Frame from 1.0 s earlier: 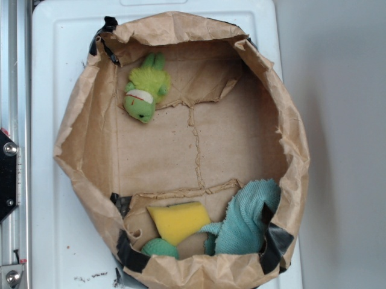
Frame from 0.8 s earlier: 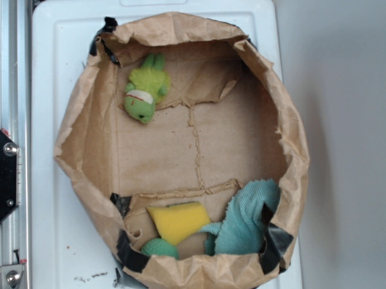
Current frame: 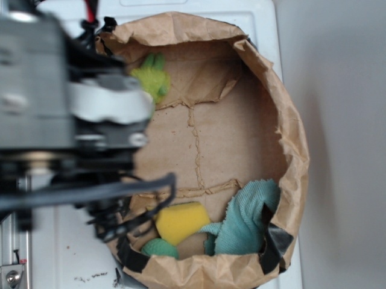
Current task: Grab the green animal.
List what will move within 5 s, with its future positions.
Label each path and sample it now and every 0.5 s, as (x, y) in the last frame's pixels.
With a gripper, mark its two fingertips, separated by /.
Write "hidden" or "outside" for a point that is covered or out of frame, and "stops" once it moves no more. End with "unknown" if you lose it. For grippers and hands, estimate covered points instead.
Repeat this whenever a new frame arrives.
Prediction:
green plush animal: (147, 88) (147, 88) (147, 88) (147, 88) (147, 88) (147, 88) (147, 88) (147, 88) (147, 88) hidden (158, 94)
black robot gripper: (63, 148)/(103, 193) (121, 117)/(161, 164) (172, 81)/(208, 129) (190, 75)/(224, 121) (176, 72)/(209, 117) (164, 73)/(197, 119) (157, 75)/(190, 120) (145, 73)/(181, 117) (134, 71)/(172, 113) (145, 80)/(174, 107) (147, 83)/(170, 101)

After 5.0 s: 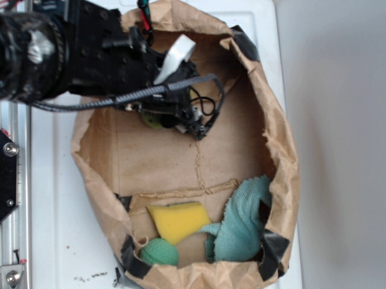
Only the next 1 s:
green plush animal: (158, 94) (147, 82) (147, 98)
black robot gripper: (147, 83)/(170, 101) (138, 70)/(162, 89) (139, 86)/(164, 105)

